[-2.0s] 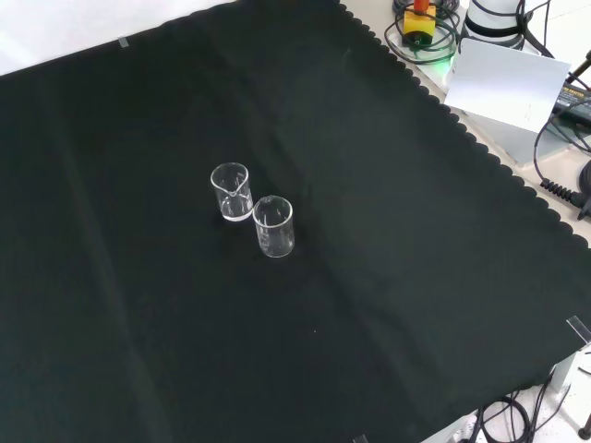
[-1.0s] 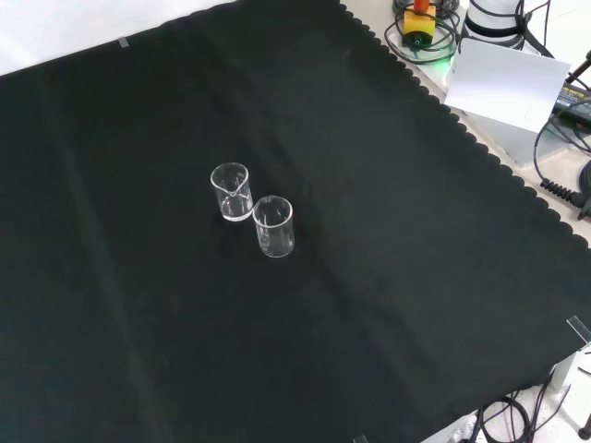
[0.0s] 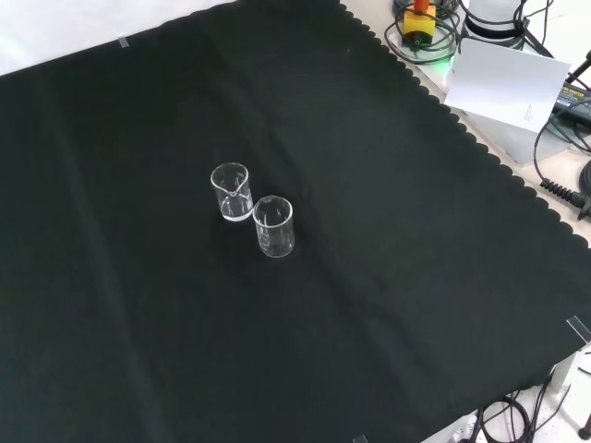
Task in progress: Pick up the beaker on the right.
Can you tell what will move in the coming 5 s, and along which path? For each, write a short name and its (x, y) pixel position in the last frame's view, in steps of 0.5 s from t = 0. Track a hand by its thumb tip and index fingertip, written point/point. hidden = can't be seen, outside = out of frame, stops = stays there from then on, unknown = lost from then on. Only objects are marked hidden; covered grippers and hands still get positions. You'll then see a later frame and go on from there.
white and black robot hand: outside outside outside (240, 92)/(179, 83) (251, 126)/(185, 121) (256, 142)/(191, 141) (257, 152)/(193, 153) (256, 162)/(194, 164) (256, 169)/(194, 174) (255, 175)/(194, 182) (257, 178)/(196, 187)

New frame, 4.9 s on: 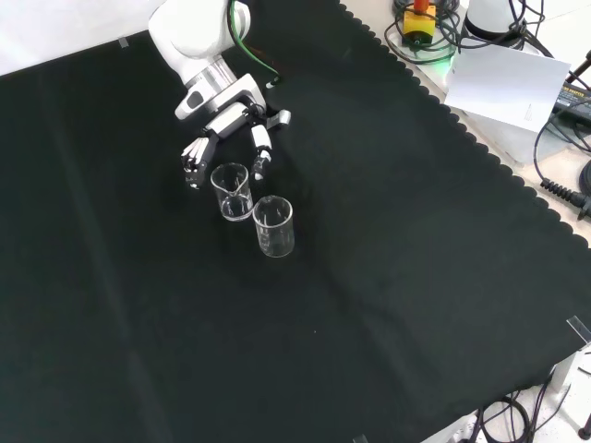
white and black robot hand: (258, 177)/(196, 186) (256, 179)/(196, 188) (255, 181)/(195, 190) (254, 183)/(194, 192) (253, 185)/(193, 193) (257, 188)/(192, 195) (254, 188)/(190, 194) (255, 190)/(192, 197) (252, 190)/(191, 197) (250, 191)/(191, 200) (249, 196)/(198, 205)

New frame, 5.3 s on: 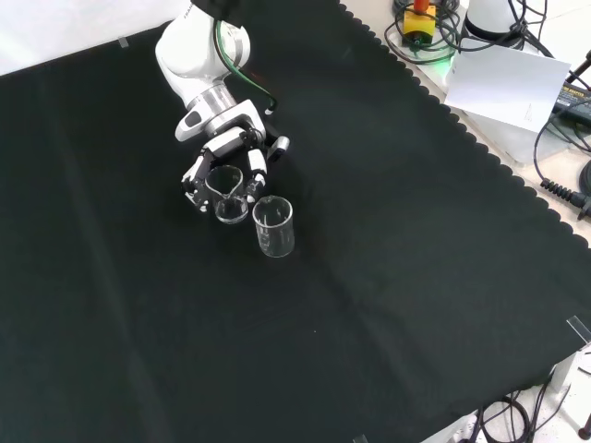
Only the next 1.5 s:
clear glass beaker: (227, 194) (225, 181) (219, 166) (222, 156)
white and black robot hand: (249, 199)/(204, 209) (248, 189)/(206, 194) (243, 176)/(198, 177) (248, 168)/(201, 168)

